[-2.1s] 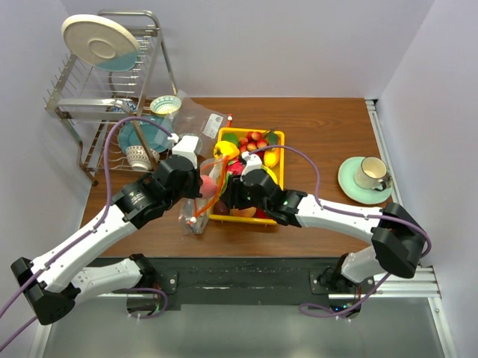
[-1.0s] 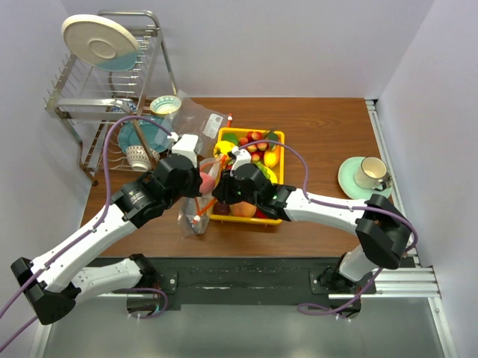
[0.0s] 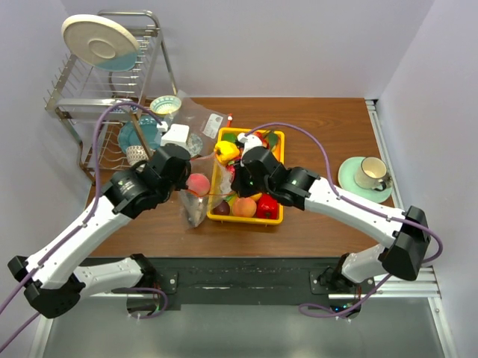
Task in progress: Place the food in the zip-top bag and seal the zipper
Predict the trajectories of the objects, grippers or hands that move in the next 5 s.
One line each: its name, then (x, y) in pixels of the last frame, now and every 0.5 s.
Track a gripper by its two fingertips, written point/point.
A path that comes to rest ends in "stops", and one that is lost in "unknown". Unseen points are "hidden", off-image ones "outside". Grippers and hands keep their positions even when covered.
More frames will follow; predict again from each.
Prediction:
clear zip-top bag with orange zipper: (203, 188) (184, 198) (185, 198) (188, 194) (188, 194) (188, 195) (188, 195) (188, 195) stops
pink peach: (197, 185) (182, 195) (183, 195) (194, 192) (193, 192) (193, 192) (193, 192) (193, 192) (194, 192) (196, 189) (199, 184)
grey toy fish: (194, 212) (171, 218) (174, 219) (179, 213) stops
yellow bell pepper: (226, 151) (226, 151) (226, 151) (226, 151) (226, 151) (226, 151) (230, 151) (231, 165) (207, 180) (199, 189) (193, 202)
robot's left gripper: (179, 171)/(179, 171) (175, 178)/(175, 178) (186, 178)/(186, 178) (184, 175)/(184, 175) (184, 176)/(184, 176) stops
robot's right gripper: (233, 186)/(233, 186) (213, 197)/(219, 195) (238, 194)/(251, 190) (238, 181)/(262, 175) (221, 163)/(243, 153) (219, 160)/(237, 149) (227, 155)/(245, 145) (228, 178)/(242, 165) (203, 193)/(212, 182) (201, 192)/(215, 180) (232, 160)/(255, 153)

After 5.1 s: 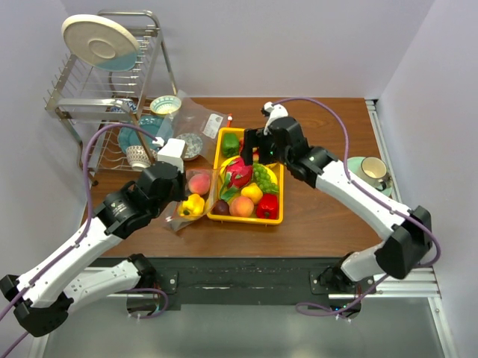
red lychee bunch with leaves: (255, 144) (255, 144) (255, 144) (255, 144) (255, 144) (255, 144) (256, 144) (257, 145) (253, 152) (249, 167) (245, 181)
robot's right gripper: (242, 154)/(266, 149) (248, 149)/(273, 146) (261, 131)/(282, 137) (264, 124)/(277, 128) (271, 126)/(271, 126) (266, 115)/(281, 118) (265, 125)/(278, 128) (266, 122)/(266, 122) (259, 117)/(259, 117) (262, 116)/(262, 116) (250, 137)/(250, 137)

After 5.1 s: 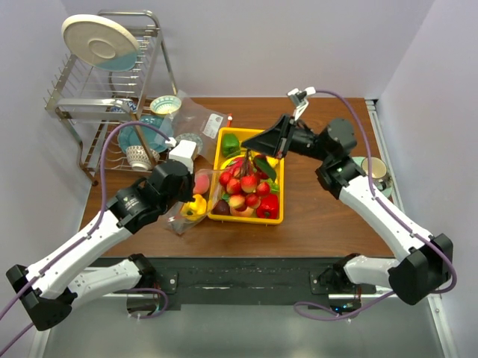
red lychee bunch with leaves: (244, 184) (226, 190) (214, 193) (213, 199) (211, 194) (207, 198) (208, 198) (211, 198) stops
robot's left gripper: (193, 183)/(193, 183) (195, 181)/(195, 181) (194, 181)/(194, 181) (193, 179)/(193, 179) (199, 181)/(199, 181) (205, 179)/(205, 179) (208, 176)/(208, 176) (210, 177)/(210, 177) (206, 177)/(206, 177) (203, 177)/(203, 177) (202, 177)/(202, 177)
robot's right gripper: (242, 143)/(242, 143) (224, 151)/(224, 151) (212, 153)/(212, 153) (220, 161)/(220, 162) (222, 156)/(223, 156) (215, 162)/(215, 162) (220, 162)/(221, 162) (222, 164)/(223, 164) (219, 162)/(237, 170) (236, 180)/(248, 178) (232, 219)/(241, 215)

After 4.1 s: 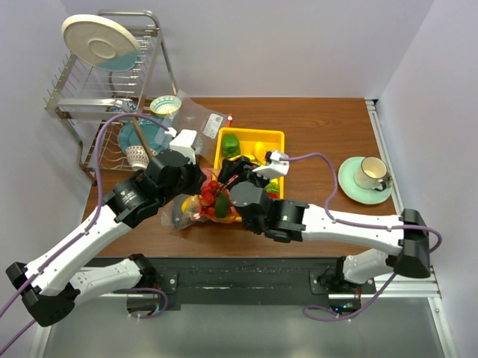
clear zip-top bag with orange zipper: (197, 201) (198, 201) (198, 201) (199, 201) (198, 201) (198, 199) (187, 188) (185, 200) (191, 217) (191, 215) (190, 212)
pink peach: (207, 179) (207, 180) (206, 180) (206, 181) (206, 181) hidden (184, 158) (188, 182) (193, 201) (192, 201) (193, 197)
grey toy fish: (181, 213) (181, 213) (181, 214) (181, 214) (181, 214) (188, 221) (175, 210) (172, 223) (181, 244) (180, 242) (176, 236)
yellow bell pepper: (193, 205) (193, 206) (193, 206) (193, 207) (193, 207) (194, 210) (183, 191) (173, 201) (174, 224) (174, 222) (171, 215)
red lychee bunch with leaves: (214, 201) (214, 200) (213, 200) (213, 200) (212, 200) (206, 197) (191, 188) (189, 202) (196, 218) (195, 217) (191, 215)
robot's left gripper: (205, 176)/(205, 176) (202, 177)/(202, 177) (201, 177)/(201, 177) (200, 178)/(200, 178) (200, 178)/(200, 178) (198, 177)/(198, 177) (170, 167)/(170, 167) (171, 183)/(171, 183) (183, 187)/(183, 187) (185, 187)/(185, 187) (181, 184)/(181, 184)
robot's right gripper: (225, 159)/(242, 166) (236, 193)/(248, 190) (231, 223)/(240, 218) (231, 217)/(244, 212) (233, 213)/(244, 210) (233, 207)/(233, 207) (206, 176)/(206, 176) (211, 197)/(211, 197) (217, 198)/(221, 196) (214, 182)/(219, 180) (253, 159)/(261, 158)

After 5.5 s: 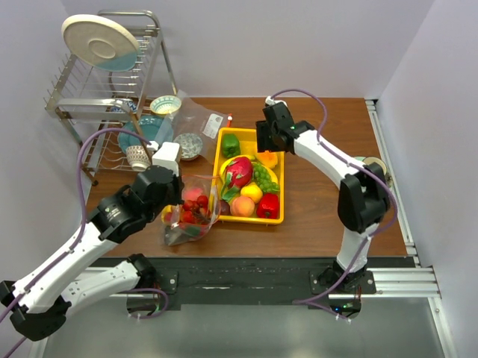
yellow-orange mango: (266, 154) (266, 154) (266, 154) (262, 148) (238, 180) (244, 236) (259, 257) (264, 260) (258, 255) (238, 240) (215, 222)
robot's right gripper: (261, 148)/(279, 147) (258, 156)/(275, 152) (262, 153)/(272, 151) (260, 144)/(270, 142) (250, 157)/(258, 155) (229, 190)/(240, 184) (238, 222)/(254, 212) (254, 259)/(273, 242) (250, 275)/(262, 251) (244, 264)/(252, 247) (205, 232)/(217, 213)

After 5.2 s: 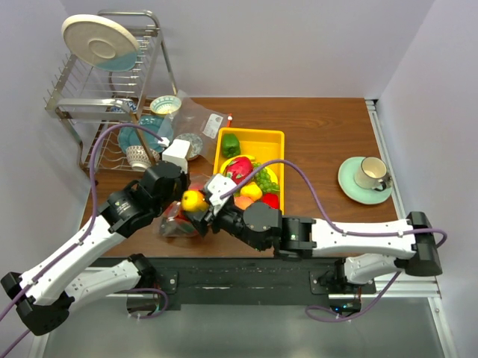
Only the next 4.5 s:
grey toy fish: (171, 227) (171, 226) (170, 225) (169, 224) (169, 217) stops
yellow bell pepper: hidden hidden hidden hidden (178, 192) (180, 191) (182, 191) (183, 192) (187, 197) hidden
yellow-orange mango: (195, 201) (200, 176) hidden (196, 205) (194, 201) (189, 203) (192, 204) (195, 205) (198, 208) (199, 208)
green bell pepper: (230, 145) (230, 145) (230, 145) (230, 145) (230, 145) (230, 145) (230, 145) (230, 145) hidden (237, 154)
robot's left gripper: (189, 180)/(189, 180) (185, 180)/(185, 180) (186, 180)/(186, 180) (185, 179)/(185, 179) (178, 173)/(178, 173) (173, 171)/(173, 171) (183, 174)/(183, 174) (186, 176)/(186, 176) (194, 180)/(194, 180) (197, 181)/(197, 181)
robot's right gripper: (183, 209)/(198, 191) (188, 182)/(204, 170) (187, 194)/(208, 178) (212, 182)/(239, 169) (240, 167)/(266, 160) (218, 146)/(242, 141) (224, 151)/(246, 146) (228, 151)/(242, 148) (231, 134)/(246, 130) (239, 167)/(251, 161)

